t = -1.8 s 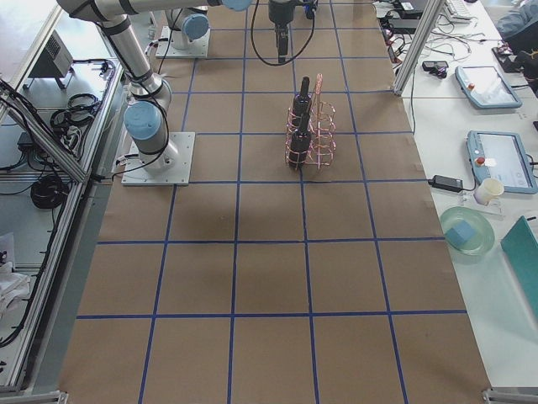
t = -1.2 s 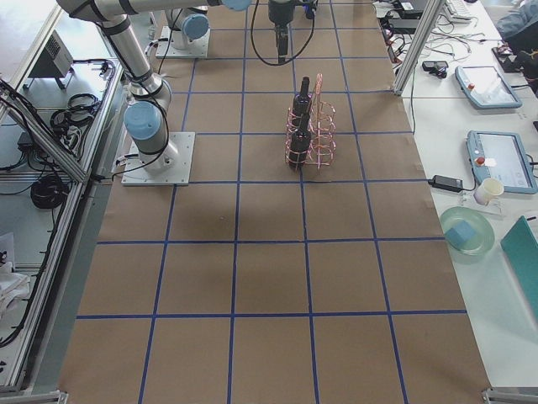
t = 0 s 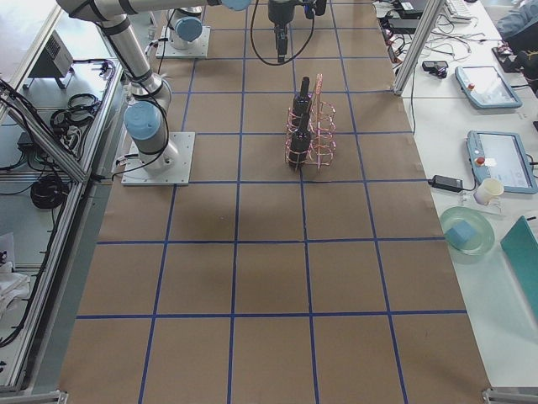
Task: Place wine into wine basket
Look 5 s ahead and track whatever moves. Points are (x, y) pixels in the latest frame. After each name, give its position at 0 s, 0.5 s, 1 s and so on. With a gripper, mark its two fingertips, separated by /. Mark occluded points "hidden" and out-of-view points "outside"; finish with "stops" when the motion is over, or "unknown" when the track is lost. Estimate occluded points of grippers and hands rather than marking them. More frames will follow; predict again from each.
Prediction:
dark wine bottle: (320, 3) (309, 13) (298, 24) (286, 35) (279, 40) (275, 42) stops
robot's left gripper: outside outside (303, 1)/(304, 5) (289, 14)/(289, 18) (284, 16)/(285, 19) (281, 20)/(281, 23) (278, 19)/(279, 24) outside/(284, 9) outside outside outside
robot's right gripper: (279, 51)/(281, 64) (280, 51)/(281, 64) (279, 50)/(280, 64) (278, 49)/(280, 64) (278, 47)/(279, 64) (278, 47)/(279, 64) (277, 46)/(278, 63) (270, 43)/(271, 60) (270, 44)/(271, 62) (282, 41)/(284, 58) (282, 25)/(280, 41)

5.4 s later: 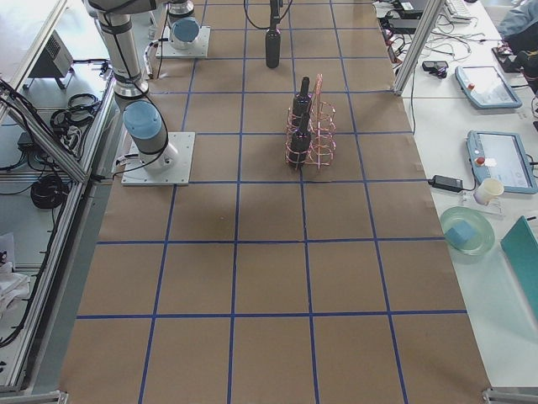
robot's right gripper: (281, 9)/(277, 24) outside/(271, 13) (274, 3)/(267, 17) (274, 11)/(268, 24) (275, 16)/(269, 28) (276, 19)/(271, 29) (279, 18)/(274, 29) (277, 22)/(273, 31) (277, 23)/(274, 31) (276, 24)/(274, 30) (274, 21)/(272, 25)

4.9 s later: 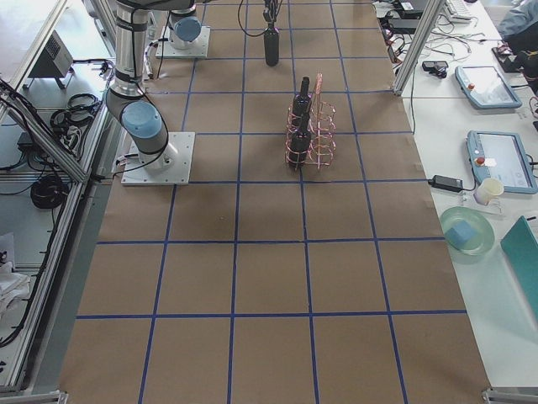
dark wine bottle: (272, 42) (274, 38) (277, 34) (281, 48) (285, 67) (293, 84) (297, 93) (299, 98) (301, 101) stops
robot's right gripper: (274, 23)/(272, 28) (277, 9)/(275, 15) (281, 8)/(280, 14) (280, 24)/(280, 29) (289, 42)/(289, 48) (299, 61)/(299, 67) (302, 70)/(302, 77) (309, 73)/(310, 79) (309, 77)/(311, 84) (308, 81)/(310, 87) (309, 82)/(310, 88)

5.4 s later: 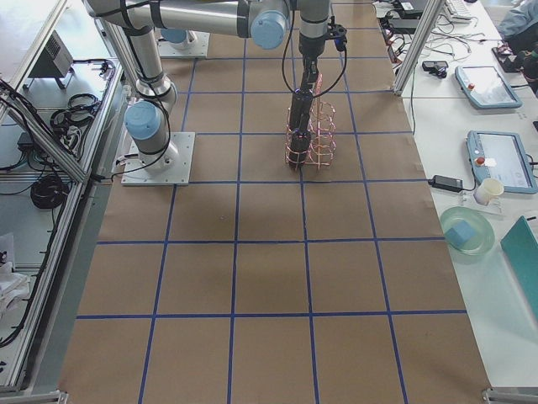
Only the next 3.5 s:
dark wine bottle: (301, 106) (300, 112) (300, 117) (299, 121) stops
robot's right gripper: (307, 83)/(308, 90) (306, 90)/(308, 96) (306, 98)/(308, 105) (306, 104)/(307, 111) (306, 102)/(308, 111) (302, 74)/(306, 92) (289, 45)/(292, 62) (284, 37)/(287, 53)

